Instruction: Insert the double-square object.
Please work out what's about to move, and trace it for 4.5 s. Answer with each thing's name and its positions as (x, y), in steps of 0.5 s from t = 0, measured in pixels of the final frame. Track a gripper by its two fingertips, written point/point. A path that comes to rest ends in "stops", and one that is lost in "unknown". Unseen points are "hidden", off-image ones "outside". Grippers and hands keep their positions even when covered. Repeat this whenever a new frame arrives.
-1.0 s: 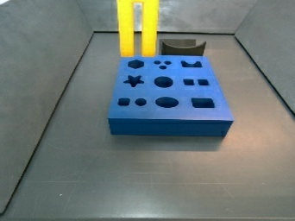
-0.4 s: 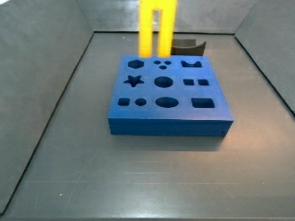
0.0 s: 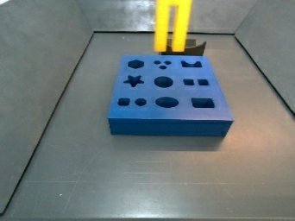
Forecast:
yellow double-square peg: (174, 0) (193, 4) (203, 12) (212, 25) (207, 40) (205, 42) (204, 44) (203, 46) (207, 50) (205, 61)
gripper: outside outside outside (227, 2)/(205, 2) (220, 22)/(200, 21) (225, 26)/(205, 26) (218, 29)/(197, 28) (216, 28)/(196, 28) (221, 33)/(202, 32) (217, 42)/(198, 42)

